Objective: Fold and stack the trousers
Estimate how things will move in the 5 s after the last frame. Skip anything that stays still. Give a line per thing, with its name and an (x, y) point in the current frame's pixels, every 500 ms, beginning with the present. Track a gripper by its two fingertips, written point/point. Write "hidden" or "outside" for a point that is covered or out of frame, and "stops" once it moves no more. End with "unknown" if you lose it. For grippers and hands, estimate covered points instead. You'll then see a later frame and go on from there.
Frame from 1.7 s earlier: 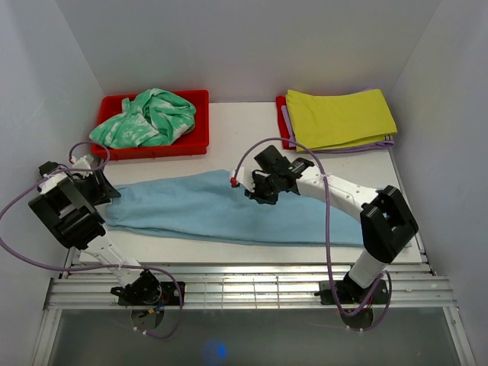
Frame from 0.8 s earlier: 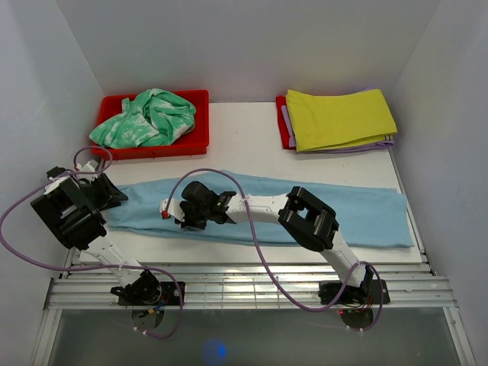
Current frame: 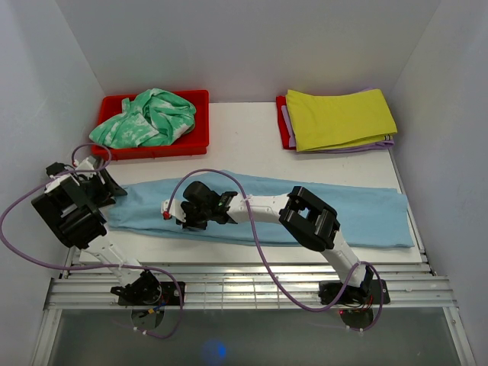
robot's left gripper: (115, 201)/(127, 193) (123, 192)/(123, 192) (109, 177)/(113, 175) (116, 198)/(125, 192) (121, 196)/(121, 196) (119, 187)/(120, 186) (97, 163)/(114, 162) (173, 170)/(182, 178) (213, 164)/(222, 169) (219, 171)/(227, 174) (222, 173)/(228, 174)
robot's right gripper: (187, 227)/(187, 227) (187, 227)/(187, 227) (188, 228)/(188, 228) (188, 229)/(188, 229) (188, 230)/(188, 230) (188, 230)/(188, 230) (206, 213)/(208, 199) (242, 184)/(244, 182) (268, 209)/(270, 206) (266, 235)/(267, 225) (271, 245)/(271, 240)

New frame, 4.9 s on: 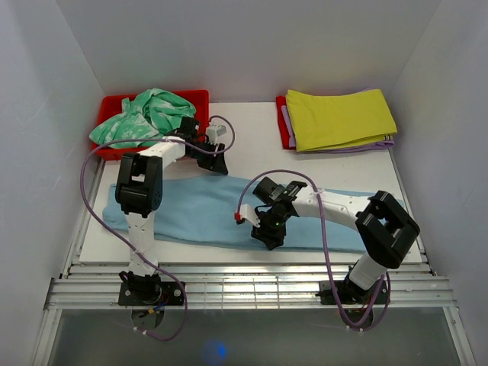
robot's left gripper: (220, 170)/(228, 173) (227, 174)/(227, 174) (225, 164)/(225, 164) (224, 181)/(224, 181) (223, 209)/(223, 209) (216, 198)/(220, 206) (212, 182)/(220, 189) (213, 195)/(219, 200) (212, 192)/(212, 192) (205, 178)/(211, 180) (197, 170)/(204, 173)
robot's right gripper: (269, 248)/(269, 239) (272, 245)/(272, 245) (271, 247)/(271, 247) (272, 213)/(275, 202) (255, 190)/(259, 181) (242, 211)/(243, 208) (241, 213)/(243, 210) (240, 213)/(243, 210) (241, 213)/(243, 210) (239, 214)/(244, 207) (296, 170)/(311, 157)

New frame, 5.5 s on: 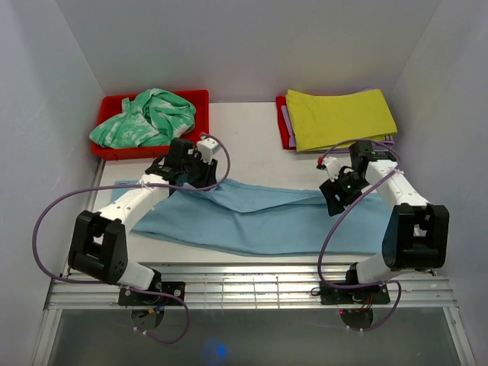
light blue trousers: (256, 219) (256, 219) (254, 217) (251, 214) (248, 211) (247, 210) (246, 210) (246, 210) (246, 208) (246, 206) (241, 205)
robot's left gripper: (210, 180)/(217, 183) (211, 187)/(219, 195) (204, 181)/(205, 184) (196, 146)/(208, 157) (198, 178)/(210, 187) (186, 211)/(197, 214) (185, 210)/(196, 210) (182, 208)/(195, 209) (170, 198)/(186, 201) (167, 209)/(183, 214) (167, 210)/(184, 215)
robot's right gripper: (330, 214)/(340, 205) (335, 235)/(345, 226) (337, 243)/(346, 235) (338, 243)/(347, 235) (338, 211)/(351, 200) (367, 238)/(383, 230) (383, 232)/(402, 229) (382, 232)/(383, 232) (408, 211)/(409, 211) (331, 185)/(331, 185) (273, 198)/(274, 198)

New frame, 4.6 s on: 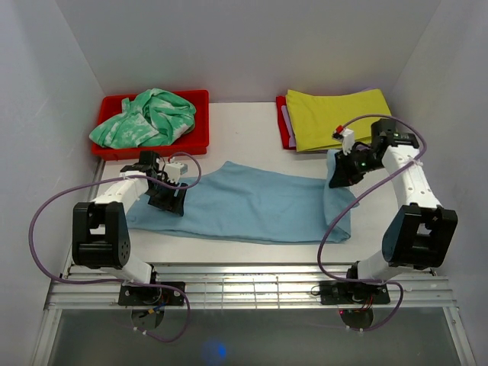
light blue trousers: (246, 205) (239, 205) (233, 205) (229, 205) (227, 205) (227, 205) (227, 205) (226, 206) (226, 207) (226, 207) (241, 206)
robot's left gripper: (167, 209)/(183, 214) (167, 210)/(184, 215) (167, 210)/(185, 215) (168, 211)/(185, 216) (168, 211)/(186, 216) (180, 190)/(197, 194) (209, 198)/(217, 197) (227, 216)/(234, 210) (194, 178)/(203, 172) (135, 185)/(142, 173) (125, 190)/(132, 179)
robot's right gripper: (331, 185)/(331, 185) (273, 199)/(274, 198) (255, 201)/(255, 201) (241, 205)/(241, 205) (228, 206)/(234, 204) (251, 186)/(260, 181) (294, 221)/(298, 221) (295, 233)/(301, 236) (330, 201)/(341, 202) (316, 214)/(323, 216) (321, 218)/(321, 218)

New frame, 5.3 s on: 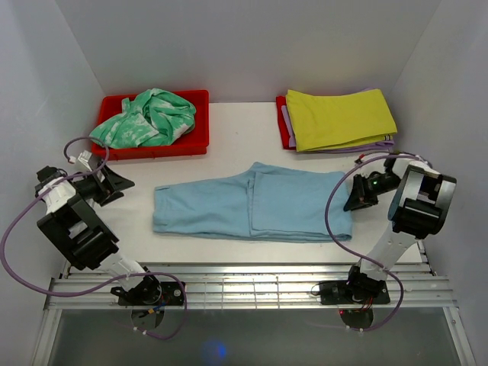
light blue trousers: (258, 205) (277, 199) (257, 199) (246, 200) (237, 199) (228, 201) (225, 201) stops
robot's left gripper: (124, 193)/(134, 183) (160, 206)/(172, 202) (180, 211)/(181, 210) (183, 211)/(183, 211) (185, 211)/(185, 211) (186, 211)/(186, 211) (187, 211)/(187, 211) (170, 212)/(178, 205) (154, 187)/(160, 183) (195, 209)/(197, 206) (191, 214)/(194, 208)
robot's right gripper: (344, 210)/(344, 210) (350, 189)/(350, 189) (304, 175)/(305, 175) (253, 180)/(253, 179) (214, 186)/(214, 186) (190, 192)/(190, 192) (182, 191)/(182, 191) (173, 196)/(180, 196) (204, 173)/(209, 169) (245, 231)/(250, 231) (256, 220)/(264, 221)

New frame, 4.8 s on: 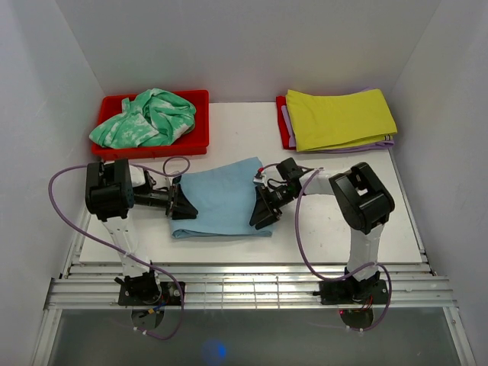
light blue trousers: (222, 201) (222, 201) (225, 201) (234, 199) (242, 197) (242, 197) (245, 196) (252, 193) (259, 190) (261, 190) (262, 184)
robot's left gripper: (196, 217)/(198, 212) (172, 198)/(180, 195) (171, 219)/(181, 214) (186, 216)/(196, 207) (181, 215)/(197, 209) (197, 212)/(212, 207) (210, 210)/(212, 210) (217, 204)/(217, 204) (225, 206)/(226, 206) (226, 206)/(227, 205) (228, 196)/(229, 196)
robot's right gripper: (250, 224)/(256, 228) (268, 209)/(280, 206) (267, 211)/(279, 214) (270, 212)/(271, 212) (281, 216)/(282, 217) (281, 216)/(282, 216) (282, 215)/(283, 215) (287, 203)/(292, 204) (299, 207)/(314, 218) (298, 217)/(306, 223) (299, 199)/(301, 199)

